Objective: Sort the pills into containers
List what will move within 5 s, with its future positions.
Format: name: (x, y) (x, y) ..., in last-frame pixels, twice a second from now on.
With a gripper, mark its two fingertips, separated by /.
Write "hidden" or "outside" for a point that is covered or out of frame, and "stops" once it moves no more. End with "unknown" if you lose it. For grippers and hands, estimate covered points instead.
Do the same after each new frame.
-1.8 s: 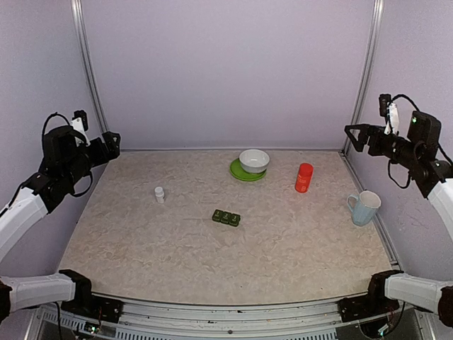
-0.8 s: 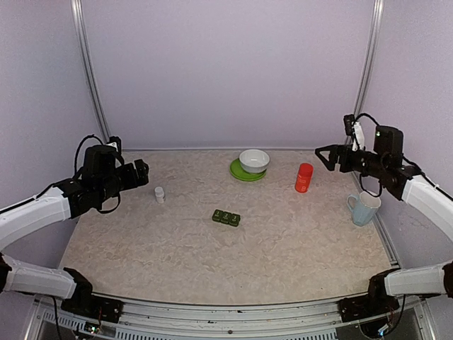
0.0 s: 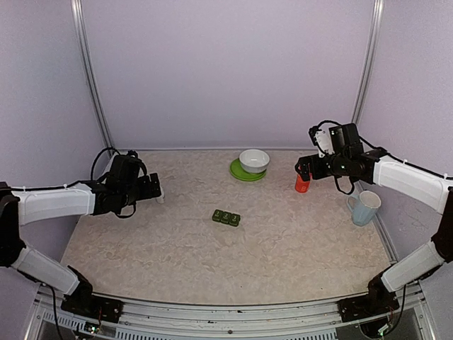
robot's left gripper: (132, 187)/(158, 182) (141, 185)/(165, 182) (152, 189)/(176, 187) (157, 190)/(184, 188) (151, 186)/(178, 183) (149, 189)/(175, 186) (148, 192)/(175, 189) (148, 195)/(174, 193) (156, 199)/(181, 197) (184, 201)/(200, 195) (201, 207)/(212, 200)
robot's right gripper: (296, 168)/(320, 162) (292, 173)/(316, 168) (277, 189)/(297, 179) (244, 211)/(259, 191) (223, 221)/(235, 199) (221, 223)/(231, 202) (221, 225)/(227, 205) (223, 221)/(226, 211) (225, 220)/(227, 209) (220, 215)/(223, 203) (220, 211)/(223, 199)

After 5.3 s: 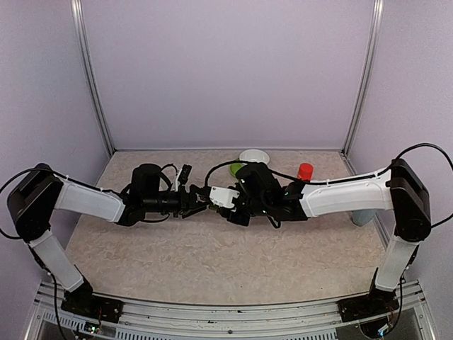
robot's left gripper: (206, 206)/(215, 199) (210, 206)/(215, 201) (213, 207)/(215, 204) (212, 207)/(214, 204) (209, 206)/(212, 203) (208, 206)/(211, 203) (207, 208)/(210, 206) (208, 210)/(212, 208) (211, 211)/(214, 209) (212, 211)/(215, 209) (215, 211)/(219, 209)
robot's right gripper: (219, 211)/(222, 199) (215, 212)/(218, 199) (216, 213)/(219, 200) (216, 220)/(222, 195) (217, 215)/(222, 194) (218, 211)/(223, 193) (220, 203)/(225, 186) (223, 192)/(231, 174) (224, 198)/(231, 180) (226, 200)/(234, 180) (243, 171)/(262, 147)

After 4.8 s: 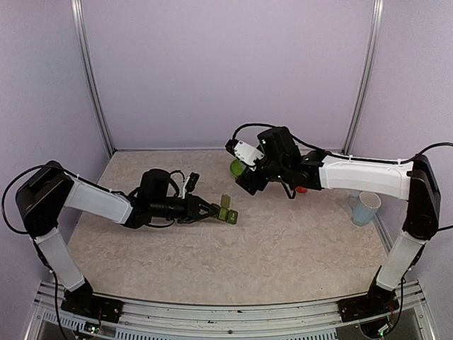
green pill organizer: (224, 213) (232, 208) (238, 204) stops
robot's left gripper: (213, 213)/(216, 211) (222, 208)/(226, 205) (230, 205)/(233, 202) (224, 207)/(233, 200) (213, 203)/(225, 196) (189, 169)/(211, 162) (146, 178)/(173, 171) (148, 191)/(169, 186) (150, 191)/(168, 186) (152, 193)/(164, 190) (154, 192)/(161, 190)
robot's right gripper: (237, 179)/(254, 155) (255, 184)/(277, 163) (262, 187)/(286, 167) (262, 188)/(285, 169) (253, 195)/(275, 178) (250, 191)/(273, 176) (254, 183)/(279, 172) (248, 188)/(271, 176) stops

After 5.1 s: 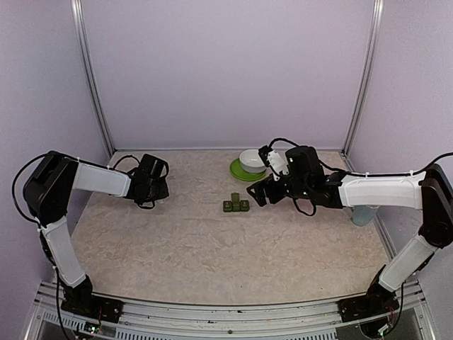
small white pill bottle: hidden (185, 191) (200, 188) (214, 185) (228, 183) (229, 182) (230, 183) (231, 184) (233, 188) stops
white bottle cap: hidden hidden hidden hidden (220, 177) (221, 177) (221, 178) (222, 181) (224, 185) stops
robot's left gripper: (154, 192)/(161, 190) (178, 186)/(185, 184) (205, 176)/(210, 176) (217, 169)/(218, 172) (224, 175)/(225, 179) (225, 176)/(226, 180) (225, 174)/(226, 178) (214, 163)/(220, 183) (218, 174)/(219, 197) (221, 182)/(221, 195) (223, 180)/(223, 190)
robot's right gripper: (248, 189)/(271, 177) (241, 203)/(257, 188) (236, 205)/(242, 187) (235, 197)/(233, 182) (231, 190)/(227, 181) (226, 188)/(223, 182) (226, 186)/(223, 183) (226, 188)/(224, 185) (232, 192)/(228, 191) stops

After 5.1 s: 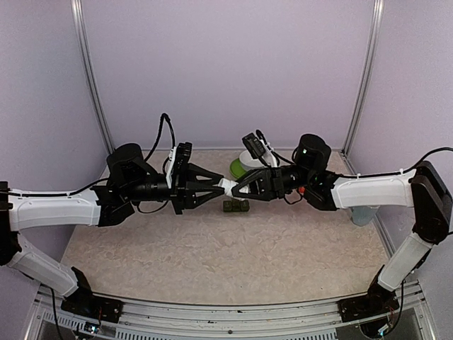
small white pill bottle: (233, 188) (239, 177) (234, 181) (233, 180) (233, 181) (234, 181) (240, 171) (241, 170) (233, 182) stops
white bottle cap: (224, 186) (231, 173) (226, 176) (225, 174) (225, 174) (226, 174) (234, 164) (234, 164) (225, 174) stops
robot's left gripper: (223, 180)/(223, 190) (230, 166)/(231, 172) (230, 164)/(237, 174) (234, 157)/(235, 166) (236, 160)/(236, 167) (236, 162)/(237, 169) (235, 163)/(237, 170) (230, 160)/(233, 168) (234, 159)/(236, 166) (236, 162)/(238, 168) (236, 163)/(238, 167)
robot's right gripper: (232, 193)/(227, 192) (235, 179)/(234, 175) (228, 191)/(228, 184) (225, 185)/(227, 179) (224, 183)/(226, 178) (229, 182)/(232, 177) (235, 173)/(239, 168) (236, 174)/(239, 168) (226, 184)/(229, 179) (225, 184)/(228, 180) (229, 182)/(231, 178)

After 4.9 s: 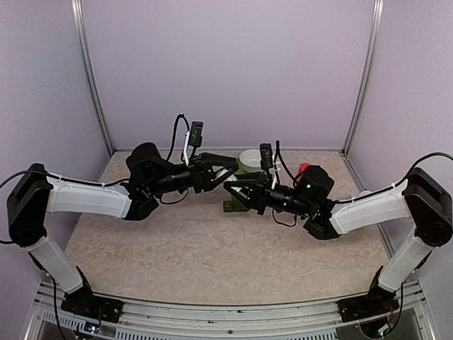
small white pill bottle: (233, 182) (237, 177) (240, 174) (241, 175) (243, 177) (250, 173) (256, 173) (261, 174) (261, 178) (254, 186) (250, 192)
white bottle cap: (224, 174) (230, 170) (233, 167) (231, 167) (216, 165) (196, 186) hidden hidden hidden hidden (195, 220)
robot's left gripper: (236, 162)/(238, 167) (235, 163)/(237, 168) (233, 164)/(235, 167) (233, 165)/(235, 166) (219, 160)/(224, 159) (193, 182)/(201, 182) (187, 205)/(196, 207) (191, 218)/(199, 220) (190, 216)/(204, 219) (190, 200)/(212, 204) (203, 184)/(225, 190)
robot's right gripper: (226, 183)/(229, 179) (232, 179)/(235, 175) (235, 176)/(238, 172) (235, 178)/(239, 172) (236, 179)/(241, 172) (245, 176)/(250, 169) (251, 177)/(256, 170) (256, 177)/(261, 170) (255, 184)/(260, 178) (248, 195)/(252, 190) (245, 196)/(249, 191)

